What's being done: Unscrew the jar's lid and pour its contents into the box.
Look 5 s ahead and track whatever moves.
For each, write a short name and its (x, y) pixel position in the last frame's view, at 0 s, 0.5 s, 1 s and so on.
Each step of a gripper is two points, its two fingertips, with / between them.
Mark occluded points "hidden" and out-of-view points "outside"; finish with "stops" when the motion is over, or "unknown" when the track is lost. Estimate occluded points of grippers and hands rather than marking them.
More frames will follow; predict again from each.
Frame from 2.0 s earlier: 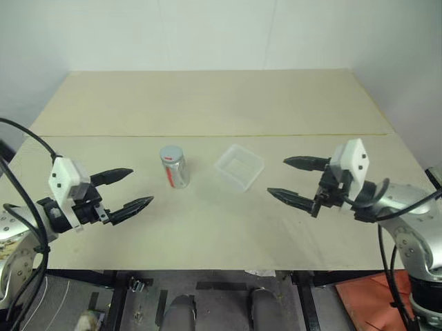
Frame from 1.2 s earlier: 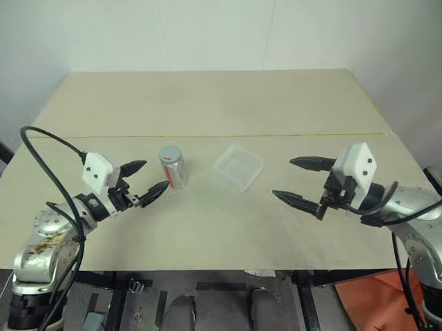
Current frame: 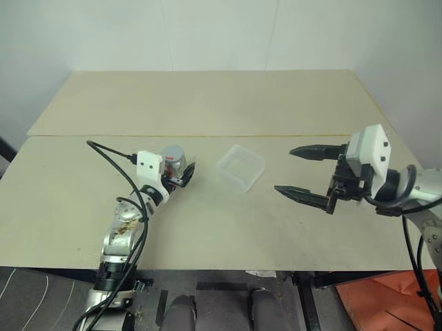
silver jar with red stripe: (175, 169) (180, 165) (207, 152) (217, 153) (218, 155) (220, 163) (218, 185) (205, 175) (202, 165) (206, 166) (206, 165)
grey lid with red mark: (173, 154) (176, 150) (205, 131) (215, 132) (217, 133) (218, 141) (218, 165) (202, 155) (200, 144) (204, 145) (205, 143)
left gripper: (168, 157)/(195, 162) (171, 153)/(193, 158) (217, 138)/(225, 154) (227, 139)/(233, 157) (228, 141)/(234, 159) (231, 150)/(237, 168) (230, 175)/(234, 195) (218, 163)/(221, 182) (213, 152)/(218, 170) (217, 153)/(222, 172) (217, 151)/(223, 170)
right gripper: (289, 152)/(274, 187) (287, 141)/(270, 177) (245, 111)/(227, 141) (221, 119)/(202, 146) (215, 119)/(195, 144) (209, 127)/(198, 150) (210, 150)/(213, 184) (222, 138)/(218, 174) (213, 128)/(203, 165) (191, 123)/(177, 156) (199, 119)/(185, 152)

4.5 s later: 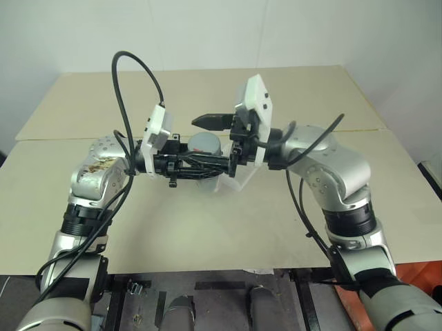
right gripper: (191, 123)/(177, 156) (199, 119)/(185, 152) (207, 116)/(193, 149) (208, 118)/(193, 150) (199, 121)/(184, 152) (217, 120)/(201, 150) (235, 119)/(218, 148) (237, 125)/(222, 155) (223, 127)/(207, 157) (208, 128)/(193, 160) (200, 134)/(189, 157)

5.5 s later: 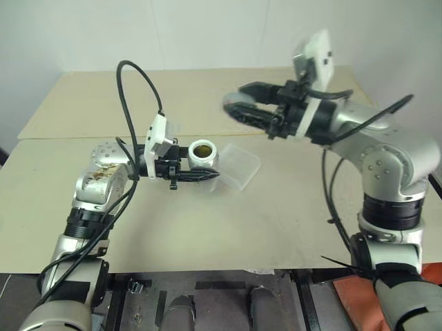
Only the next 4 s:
silver jar with red stripe: (204, 166) (193, 146) (200, 117) (226, 108) (234, 109) (200, 116) (189, 142) (184, 151) (182, 152)
grey lid with red mark: (239, 105) (287, 175) (289, 176) (294, 177) (298, 178) (299, 178) (290, 176) stops
left gripper: (215, 155)/(220, 174) (201, 134)/(211, 149) (204, 103)/(209, 119) (231, 101)/(244, 107) (239, 103)/(252, 109) (204, 105)/(215, 114) (181, 132)/(201, 137) (166, 144)/(188, 155) (153, 150)/(173, 173)
right gripper: (238, 89)/(223, 107) (288, 164)/(274, 172) (303, 153)/(277, 165) (286, 153)/(267, 170) (285, 146)/(264, 163) (289, 141)/(267, 162) (286, 141)/(266, 163) (284, 147)/(265, 169) (282, 157)/(265, 179)

